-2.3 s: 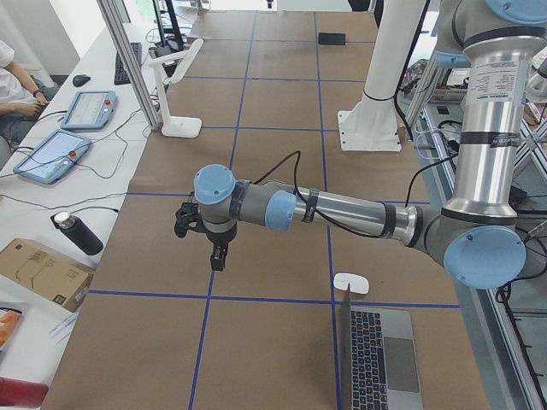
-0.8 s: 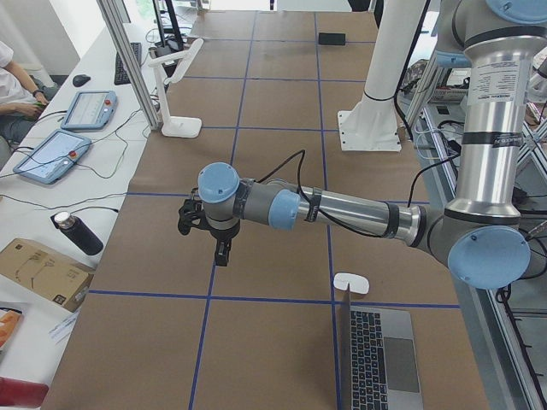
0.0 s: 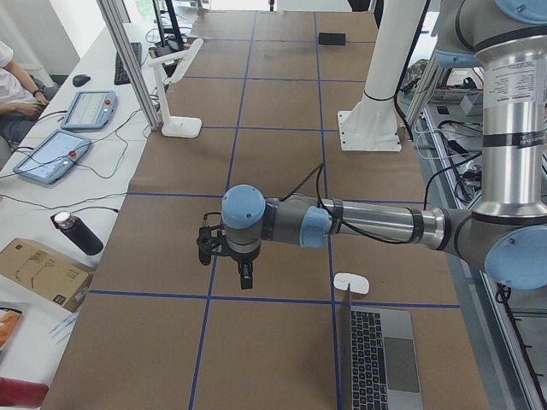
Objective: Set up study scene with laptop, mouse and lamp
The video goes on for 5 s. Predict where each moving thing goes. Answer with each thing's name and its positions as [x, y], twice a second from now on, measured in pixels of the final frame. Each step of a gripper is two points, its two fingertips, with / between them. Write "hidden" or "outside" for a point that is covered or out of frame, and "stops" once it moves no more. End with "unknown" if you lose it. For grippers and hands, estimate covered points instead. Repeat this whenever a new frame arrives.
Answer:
grey laptop: [379, 358] [379, 358] [379, 358] [379, 358] [379, 358] [378, 358] [372, 358] [365, 359] [318, 330] [266, 300] [223, 261]
robot's left gripper: [246, 282]/[244, 251] [295, 314]/[284, 281] [334, 335]/[312, 303] [350, 330]/[317, 308] [371, 336]/[337, 320] [371, 352]/[337, 337] [361, 351]/[340, 342] [341, 334]/[340, 334] [314, 311]/[312, 311] [260, 278]/[259, 277] [208, 208]/[206, 207]

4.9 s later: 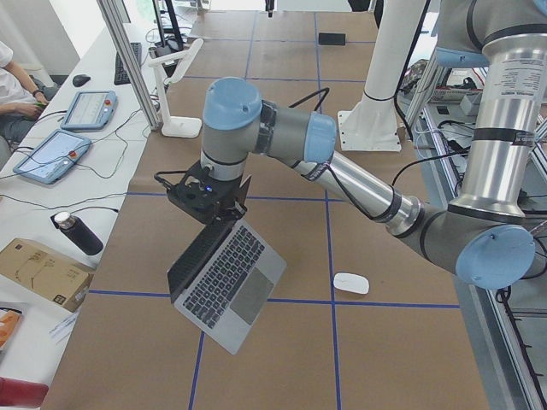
grey laptop: [226, 275] [211, 205] [224, 172] [241, 142] [258, 113] [257, 114] [254, 116] [251, 118] [247, 120] [244, 123] [242, 124]
robot's left gripper: [216, 223]/[214, 222] [198, 153]/[196, 153] [207, 114]/[206, 113] [224, 83]/[223, 82] [245, 64]/[243, 64] [245, 68]/[244, 68] [240, 70]/[239, 70] [232, 75]/[231, 75] [226, 84]/[225, 84] [222, 91]/[221, 91] [220, 93]/[219, 93]

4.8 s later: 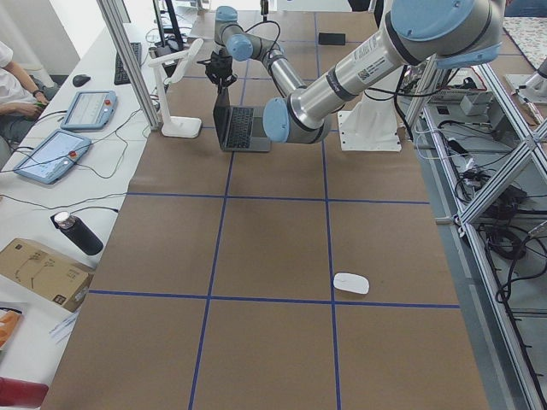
robot's left gripper: [221, 93]/[220, 93] [221, 94]/[218, 93] [229, 92]/[212, 87] [247, 96]/[228, 88] [263, 110]/[247, 96] [264, 117]/[254, 100] [260, 116]/[251, 99] [258, 113]/[249, 95] stops
robot's right gripper: [266, 20]/[264, 14] [266, 20]/[264, 14] [266, 20]/[264, 14] [266, 20]/[264, 14] [276, 23]/[273, 18] [297, 25]/[292, 22] [311, 32]/[305, 31] [320, 37]/[313, 38] [323, 37]/[316, 38] [325, 37]/[318, 38] [321, 39]/[313, 40]

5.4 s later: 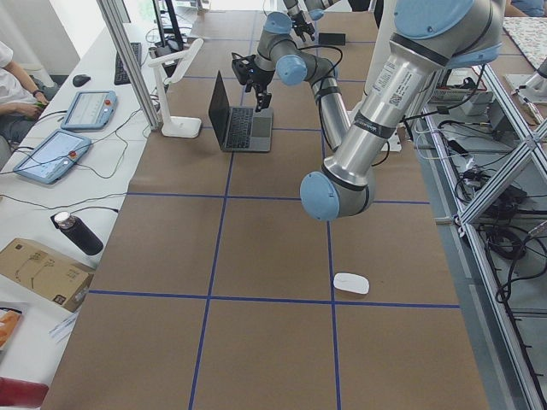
robot's left gripper: [257, 111]/[248, 93] [257, 112]/[248, 94] [257, 112]/[248, 94] [256, 112]/[247, 94] [256, 110]/[248, 92] [257, 107]/[248, 89] [257, 106]/[248, 88] [257, 105]/[248, 86] [258, 104]/[249, 85] stops
robot's right gripper: [315, 40]/[307, 41] [308, 29]/[299, 30] [314, 23]/[306, 27] [317, 24]/[311, 29] [320, 26]/[314, 31] [322, 29]/[315, 34] [325, 30]/[318, 35] [327, 30]/[321, 35] [327, 31]/[321, 37] [328, 33]/[322, 38] [330, 34]/[327, 38]

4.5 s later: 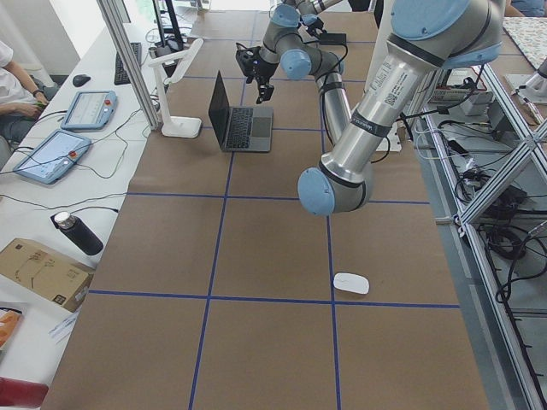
black mouse pad: [332, 38] [333, 38] [334, 38] [334, 39] [334, 39] [334, 39] hidden hidden [269, 39] [267, 46] [264, 58]
robot's right gripper: [328, 33]/[322, 38] [330, 34]/[327, 38] [331, 35]/[328, 38] [330, 38]/[327, 41] [329, 40]/[329, 40] [327, 38]/[327, 38] [315, 35]/[315, 36] [290, 29]/[290, 29] [277, 32]/[277, 32] [272, 47]/[272, 47] [268, 62]/[268, 62]

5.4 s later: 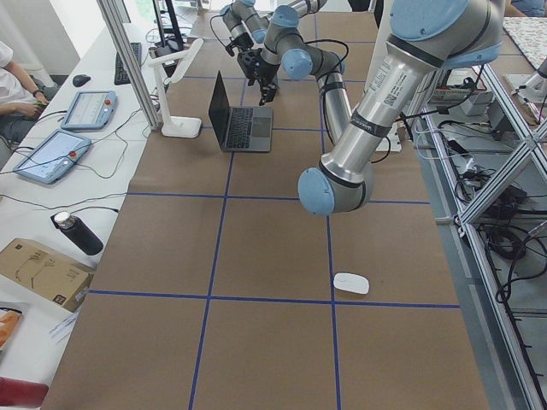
black mouse pad: [262, 69] [259, 74] [257, 79] [256, 89] stops
robot's left gripper: [261, 105]/[251, 87] [260, 104]/[251, 86] [260, 105]/[250, 86] [260, 104]/[250, 86] [259, 105]/[250, 86] [259, 112]/[251, 93] [259, 136]/[257, 118] [272, 168]/[276, 151] [286, 214]/[293, 195] [306, 258]/[313, 237] [329, 288]/[332, 263]
robot's right gripper: [261, 71]/[261, 71] [256, 75]/[256, 75] [251, 80]/[251, 81] [243, 80]/[246, 84] [234, 70]/[238, 76] [242, 54]/[246, 56] [249, 34]/[251, 33] [253, 22]/[252, 17] [255, 20]/[254, 15] [258, 18]/[257, 12] [259, 16]/[259, 10]

